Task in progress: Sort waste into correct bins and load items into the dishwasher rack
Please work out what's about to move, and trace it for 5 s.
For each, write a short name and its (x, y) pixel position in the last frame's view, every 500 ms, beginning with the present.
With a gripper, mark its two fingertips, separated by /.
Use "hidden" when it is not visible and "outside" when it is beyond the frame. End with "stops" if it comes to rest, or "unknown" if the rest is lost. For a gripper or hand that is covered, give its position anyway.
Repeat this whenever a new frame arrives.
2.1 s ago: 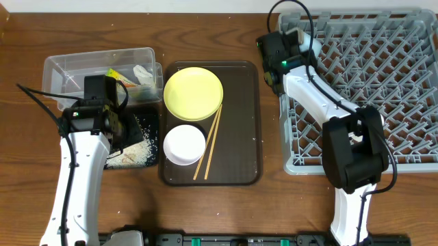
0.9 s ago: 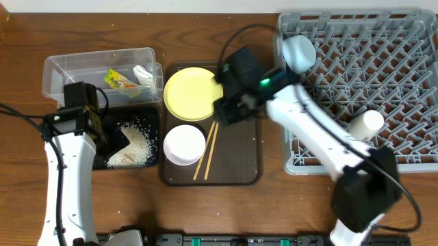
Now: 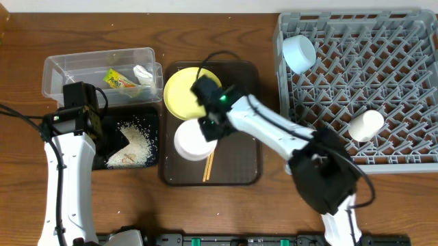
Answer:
pale pink bowl: (195, 139) (269, 44) (352, 5) (373, 15) (360, 29) (353, 38) hidden hidden (331, 48) stops
robot's right gripper: (215, 131)/(215, 131) (303, 36)/(303, 36) outside (386, 16)/(386, 16) (372, 26)/(372, 26) (365, 43)/(365, 43) (336, 65)/(344, 63) (299, 44)/(323, 43) (219, 77)/(237, 73) (215, 93)/(227, 93) (219, 87)/(219, 87)

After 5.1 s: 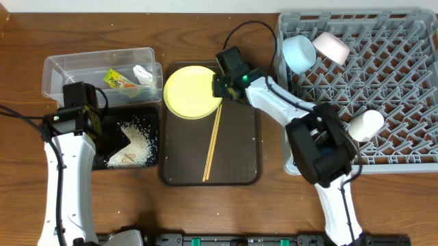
yellow plate: (193, 92) (252, 47) (319, 70) (315, 83) (326, 87) (338, 91) (340, 90) (338, 88) (341, 86) stops
robot's right gripper: (223, 84)/(223, 84) (292, 31)/(292, 31) (349, 48)/(349, 48) (347, 61)/(347, 61) (382, 51)/(382, 51) (379, 63)/(379, 63) (358, 68)/(359, 67) (330, 73)/(355, 65) (247, 89)/(270, 82) (210, 140)/(222, 137) (213, 148)/(226, 146)

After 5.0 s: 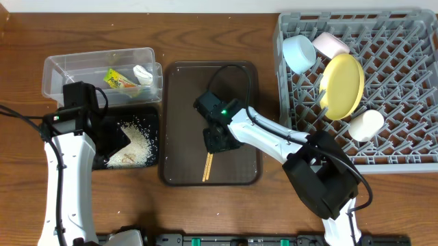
wooden chopstick: (214, 142) (222, 142) (228, 141) (229, 142) (231, 142) (271, 117) (295, 104) (296, 110) (297, 115) stops
robot's right gripper: (213, 148)/(225, 146) (217, 145)/(229, 144) (228, 144)/(235, 144) (229, 146)/(234, 146) (233, 146)/(233, 146) (260, 113)/(260, 113) (298, 108)/(298, 108) (292, 112)/(299, 111) (286, 94)/(298, 93) (215, 119)/(229, 115) (206, 150)/(219, 147)

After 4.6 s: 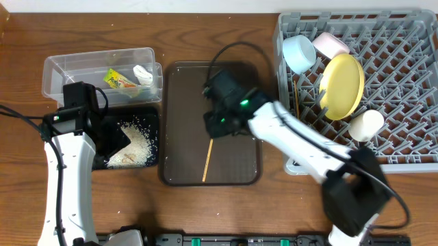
wooden chopstick: (211, 143) (211, 144) (229, 133) (269, 104) (291, 97) (294, 111) (296, 117) stops
robot's left gripper: (96, 161)/(120, 144) (96, 161)/(120, 144) (96, 161)/(120, 144) (96, 161)/(120, 144) (96, 161)/(120, 144) (96, 161)/(120, 144) (102, 153)/(127, 136) (133, 149)/(167, 143) (123, 153)/(160, 148) (116, 166)/(154, 161) (116, 166)/(154, 161)
robot's right gripper: (208, 129)/(223, 124) (209, 149)/(218, 147) (230, 141)/(230, 141) (264, 103)/(264, 103) (300, 101)/(300, 101) (294, 110)/(299, 109) (293, 100)/(302, 100) (299, 102)/(324, 105) (306, 113)/(340, 116) (328, 139)/(369, 140) (329, 161)/(370, 164)

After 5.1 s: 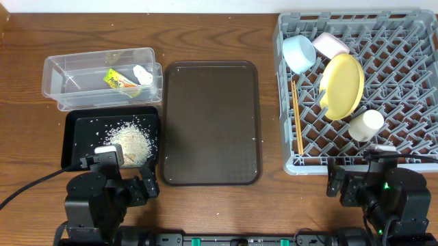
robot's left gripper: (116, 166)/(154, 161) (116, 166)/(154, 161) (116, 166)/(154, 161) (116, 166)/(154, 161) (116, 166)/(154, 161) (116, 166)/(154, 161) (116, 166)/(154, 161) (115, 167)/(153, 163) (116, 157)/(151, 152) (118, 138)/(154, 136) (122, 141)/(158, 140)
robot's right gripper: (329, 164)/(369, 167) (331, 166)/(372, 168) (328, 136)/(368, 135) (321, 138)/(358, 138) stops

